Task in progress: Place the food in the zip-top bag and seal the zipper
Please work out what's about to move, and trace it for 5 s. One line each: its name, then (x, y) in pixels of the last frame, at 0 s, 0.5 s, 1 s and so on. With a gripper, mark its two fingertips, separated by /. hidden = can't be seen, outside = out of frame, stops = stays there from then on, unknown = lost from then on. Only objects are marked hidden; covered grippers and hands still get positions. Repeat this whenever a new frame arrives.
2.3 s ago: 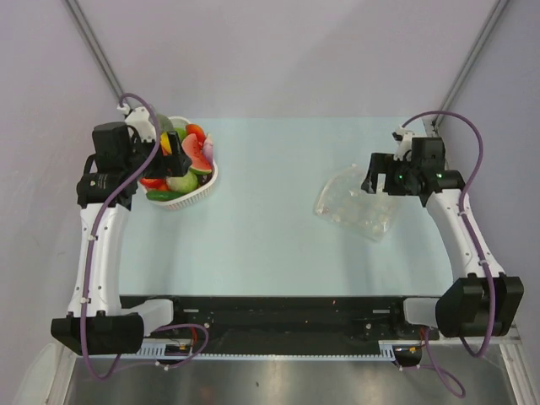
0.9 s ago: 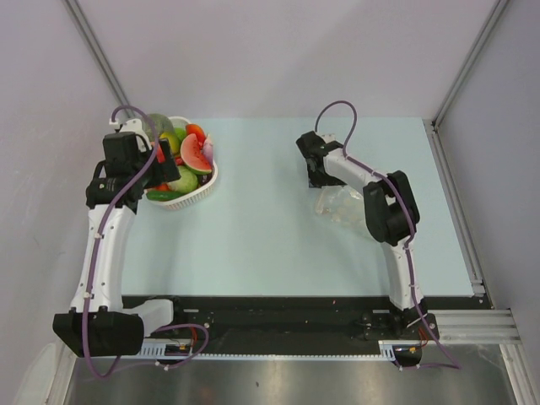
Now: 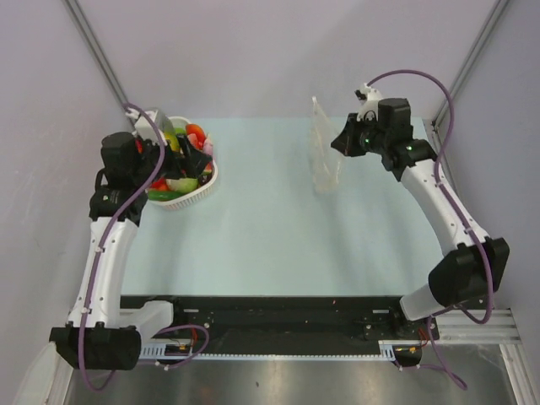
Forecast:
clear zip-top bag: (326, 150) (299, 173) (296, 185) (286, 192) (284, 200) (285, 202) (281, 196) (283, 197) stops
robot's left gripper: (185, 155)/(211, 156) (261, 168)/(280, 175) (277, 176)/(285, 177) (253, 182)/(253, 182) (265, 188)/(265, 188) (266, 188)/(266, 188) (257, 183)/(257, 183) (226, 175)/(249, 174) (178, 158)/(201, 149) (181, 161)/(200, 153) (185, 156)/(194, 151)
robot's right gripper: (332, 145)/(332, 145) (304, 169)/(304, 169) (301, 178)/(301, 178) (312, 183)/(312, 183) (298, 188)/(313, 185) (285, 193)/(304, 187) (295, 196)/(295, 196) (296, 191)/(296, 191) stops

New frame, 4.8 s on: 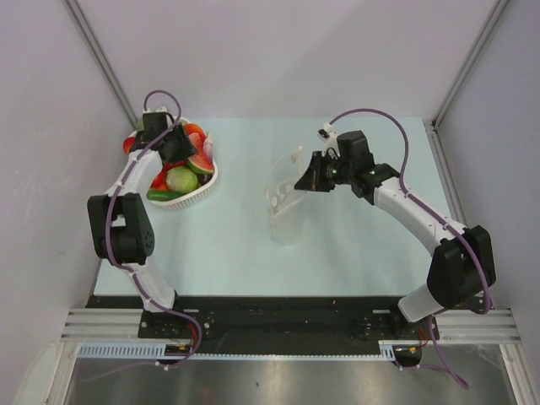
clear zip-top bag: (288, 198) (286, 198) (277, 195) (272, 193) (274, 193) (276, 193) (277, 193) (279, 194) (280, 194) (279, 194) (271, 193)
watermelon slice: (197, 155) (191, 151) (223, 136) (253, 157) (268, 187) (282, 211) (285, 215) (286, 216) (286, 216) (285, 216) (278, 214)
purple eggplant: (207, 159) (206, 160) (206, 161) (206, 161) (206, 161) (206, 161) (206, 161) (205, 162) (202, 159) (199, 149) (243, 127)
robot's left gripper: (186, 157)/(196, 152) (179, 153)/(188, 148) (201, 128)/(212, 127) (250, 151)/(261, 155) (246, 171)/(259, 178) (210, 133)/(241, 141) (193, 148)/(216, 148) (199, 154)/(220, 154) (202, 155)/(211, 155) (191, 135)/(201, 135) (245, 113)/(254, 117)
robot's right gripper: (295, 187)/(295, 187) (293, 187)/(293, 187) (283, 183)/(283, 183) (276, 177)/(276, 177) (276, 175)/(276, 175) (279, 178)/(279, 178) (281, 178)/(281, 178) (284, 178)/(284, 178) (285, 179)/(285, 179) (284, 179)/(284, 179) (278, 179)/(278, 179)

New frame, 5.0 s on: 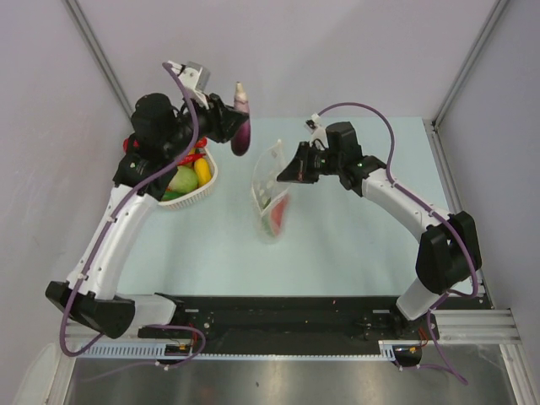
watermelon slice: (278, 213) (278, 214) (286, 209) (281, 209) (289, 210) stops
purple eggplant: (240, 122) (268, 175) (267, 213) (266, 214) (271, 216) (272, 215) (271, 217) (270, 219) stops
red-orange mango: (197, 138) (195, 137) (195, 137) (197, 138) (197, 138) (197, 137) (203, 130) (236, 120) (275, 180) (269, 222) (268, 221)
robot's left gripper: (237, 109)/(246, 113) (268, 165)/(277, 168) (237, 157)/(262, 165) (199, 132)/(224, 130) (183, 130)/(209, 124) (181, 138)/(204, 132) (189, 132)/(204, 128) (232, 124)/(249, 130) (262, 172)/(279, 182) (210, 146)/(237, 152) (124, 170)/(152, 161)

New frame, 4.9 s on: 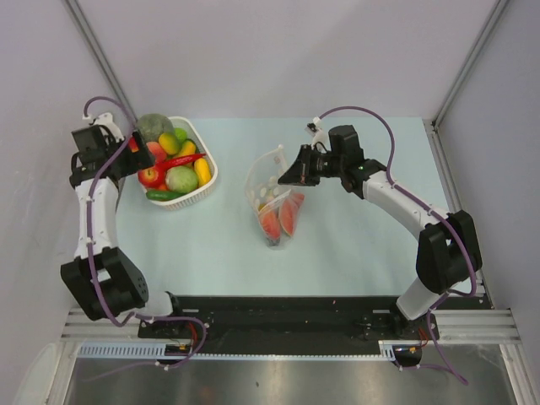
clear zip-top bag: (273, 197) (273, 198) (273, 199) (272, 199) (269, 199) (263, 196) stops
red apple: (151, 175) (151, 175) (149, 171) hidden (267, 173) (270, 194) (273, 199) stops
green citrus fruit: (179, 135) (179, 135) (179, 135) (179, 135) (179, 135) hidden (178, 136) (175, 139) (174, 141) (175, 134) (224, 146)
robot's left gripper: (127, 167)/(154, 157) (132, 178)/(159, 171) (143, 176)/(162, 171) (183, 133)/(205, 134) (256, 174)/(274, 183) (223, 155)/(249, 161) (164, 147)/(190, 144) (157, 133)/(182, 129) (159, 140)/(179, 137) (163, 135)/(179, 133) (225, 122)/(242, 129)

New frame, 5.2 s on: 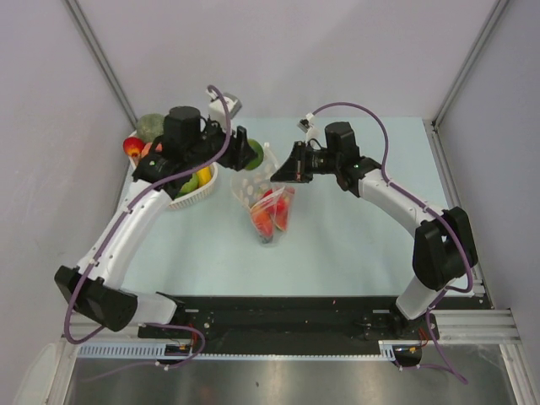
clear zip-top bag: (263, 192) (272, 197) (265, 195) (268, 197) (269, 197) (269, 197) (269, 197) (270, 198) (271, 200) (275, 213) (276, 212)
watermelon slice: (282, 209) (293, 214) (287, 213) (290, 215) (291, 216) (291, 217) (291, 217) (286, 215) (287, 214) (298, 219) (297, 218)
purple eggplant: (264, 220) (271, 222) (266, 222) (267, 224) (267, 224) (267, 224) (267, 224) (265, 223) (268, 225) (282, 238) (281, 234)
red-orange mango: (262, 221) (267, 221) (262, 222) (264, 223) (264, 223) (264, 223) (264, 223) (262, 222) (264, 223) (276, 236) (274, 233)
red apple: (273, 201) (289, 207) (284, 208) (286, 209) (286, 211) (286, 211) (286, 211) (283, 209) (283, 210) (293, 217) (291, 217)
green citrus fruit: (251, 154) (266, 192) (258, 193) (261, 196) (262, 196) (262, 196) (262, 196) (260, 196) hidden hidden hidden
pale green cabbage: (181, 180) (181, 180) (181, 180) (181, 180) (181, 180) (185, 173) (197, 149) (251, 173) (258, 183) (261, 210) (259, 209)
robot's left gripper: (241, 144)/(257, 153) (210, 150)/(236, 162) (171, 167)/(194, 179) (171, 170)/(192, 184) (171, 169)/(192, 183) (173, 170)/(188, 179) (183, 142)/(198, 151) (247, 166)/(258, 179) (244, 180)/(256, 193) (236, 178)/(252, 200) (232, 204)/(233, 236)
robot's right gripper: (272, 179)/(272, 179) (272, 179)/(272, 179) (273, 179)/(273, 179) (273, 180)/(273, 180) (273, 180)/(273, 180) (273, 181)/(273, 181) (272, 181)/(272, 181) (270, 181)/(270, 181) (271, 184)/(271, 184) (268, 189)/(268, 189) (268, 191)/(268, 191)

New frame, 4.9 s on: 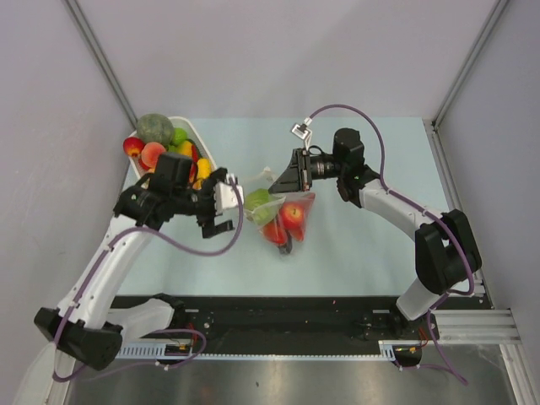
clear zip-top bag: (277, 210) (275, 215) (276, 216) (270, 215) (272, 225) (269, 216) (269, 217) (270, 219) stops
watermelon slice: (299, 217) (296, 220) (297, 221) (290, 224) (294, 231) (281, 226) (282, 229) stops
purple eggplant: (281, 233) (282, 238) (283, 238) (267, 235) (260, 237) (256, 232) stops
red-orange mango: (273, 231) (276, 238) (278, 239) (266, 240) (260, 242) (258, 235) (258, 236) (260, 240) (260, 239) (258, 237) (257, 235)
red apple: (291, 216) (291, 219) (293, 221) (285, 226) (283, 236) (274, 230) (274, 232) (278, 231) (279, 231) (281, 228) (283, 226)
green citrus fruit: hidden hidden hidden (262, 205) hidden (273, 205) (274, 206) (270, 207) (272, 208) hidden hidden
pale green cabbage: (260, 206) (259, 215) (260, 216) (260, 220) (264, 225) (265, 219) (267, 220) (265, 224) (265, 228) (266, 226) (267, 223)
robot's left gripper: (231, 193)/(235, 227) (232, 185)/(242, 211) (231, 206)/(241, 213) (268, 200)/(268, 200) (272, 208)/(272, 208) (272, 213)/(281, 223) (258, 190)/(274, 207) (263, 205)/(270, 212) (268, 213)/(269, 214) (273, 216)/(280, 228) (273, 209)/(279, 217)
robot's right gripper: (268, 191)/(268, 191) (268, 197)/(268, 197) (270, 201)/(270, 201) (265, 210)/(265, 210) (272, 216)/(272, 216) (276, 207)/(276, 207) (279, 213)/(279, 213) (279, 210)/(279, 210) (275, 214)/(275, 214) (277, 208)/(277, 208) (277, 203)/(277, 203)

